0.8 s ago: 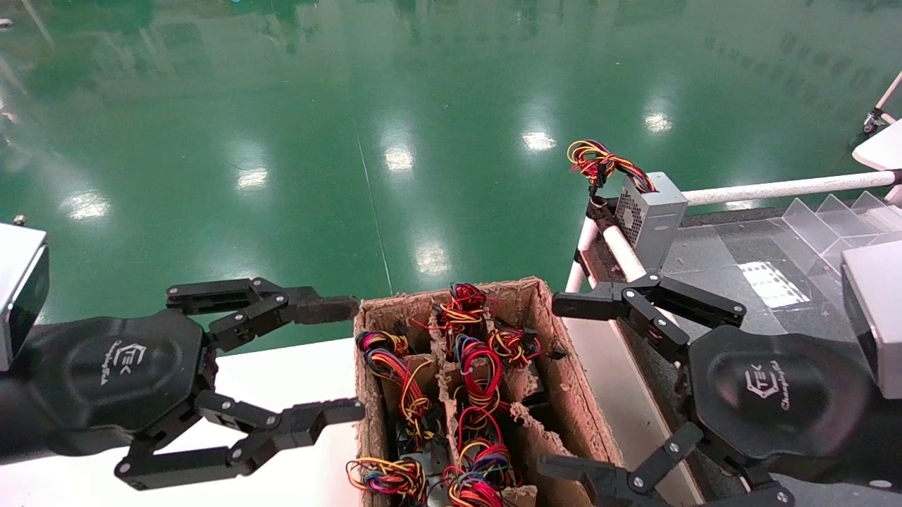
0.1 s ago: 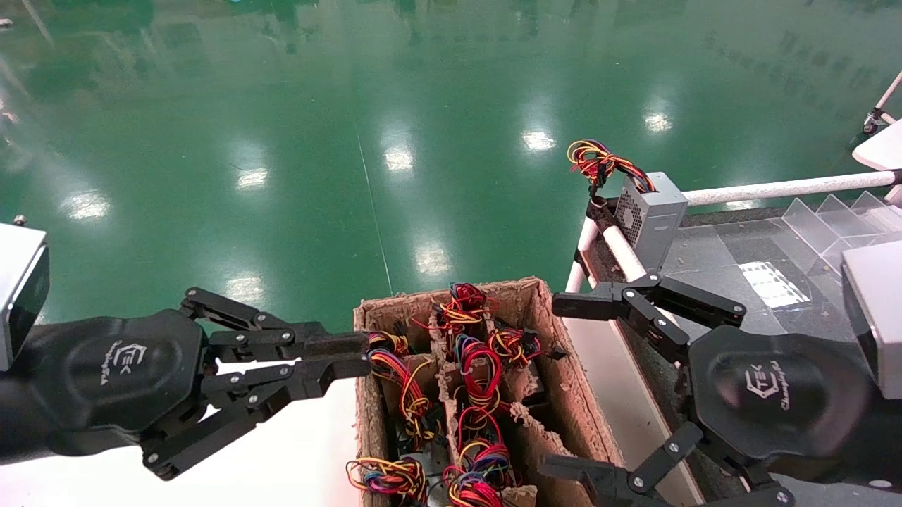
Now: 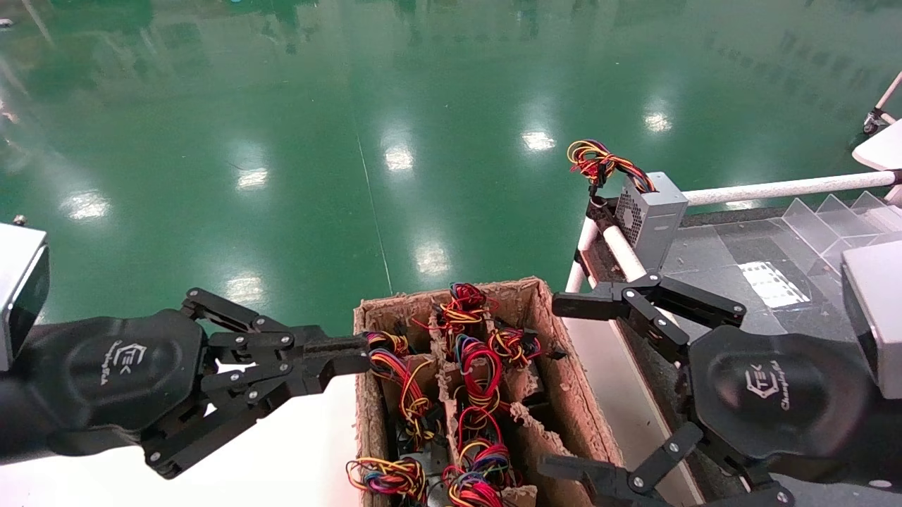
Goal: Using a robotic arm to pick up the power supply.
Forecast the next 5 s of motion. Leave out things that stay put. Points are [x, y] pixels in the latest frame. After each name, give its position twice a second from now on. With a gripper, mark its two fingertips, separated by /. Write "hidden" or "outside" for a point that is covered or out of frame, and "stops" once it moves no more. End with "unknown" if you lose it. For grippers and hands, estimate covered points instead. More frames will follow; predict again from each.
grey power supply with coloured cables: [516, 377] [516, 377] [516, 377] [516, 377] [516, 377] [516, 377] [515, 374] [516, 365] [528, 316] [566, 224] [678, 132]
robot's left gripper: [369, 366]/[369, 342] [370, 358]/[370, 350] [369, 370]/[369, 339] [360, 402]/[360, 313] [345, 431]/[347, 295] [338, 440]/[342, 289] stops
robot's right gripper: [544, 462]/[551, 334] [544, 462]/[551, 334] [542, 417]/[557, 316] [537, 380]/[558, 317] [520, 378]/[537, 322] [514, 366]/[527, 327] [515, 354]/[520, 337] [519, 322]/[522, 316] [535, 247]/[538, 242] [590, 101]/[595, 97] outside

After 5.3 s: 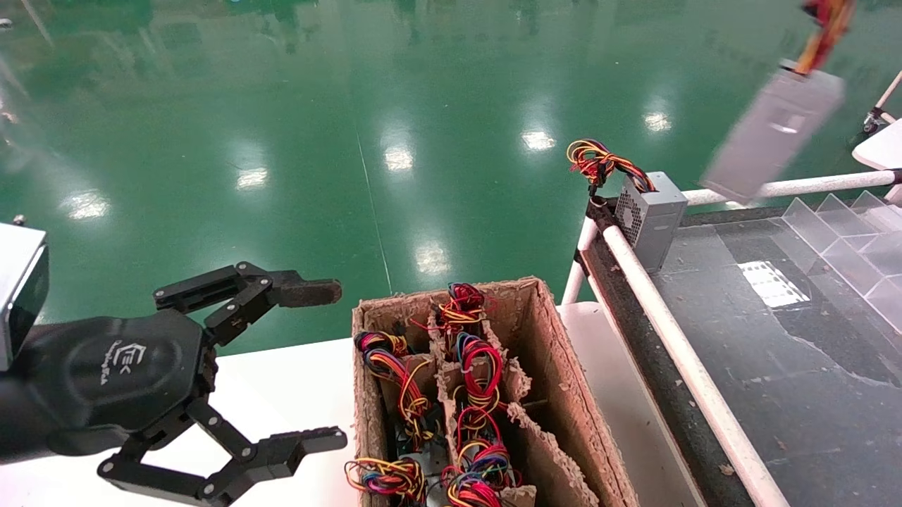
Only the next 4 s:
grey power supply with coloured cables: [779, 121] [779, 188] [730, 219] [712, 216] [706, 203] [697, 194] [687, 201] [686, 208] [684, 211]
robot's right gripper: outside [855, 55]/[861, 51] [771, 113]/[776, 110] [738, 104]/[742, 102] [731, 93]/[736, 90] [705, 91]/[709, 89] [685, 105]/[689, 102] [683, 105]/[690, 101] [674, 99]/[695, 86]

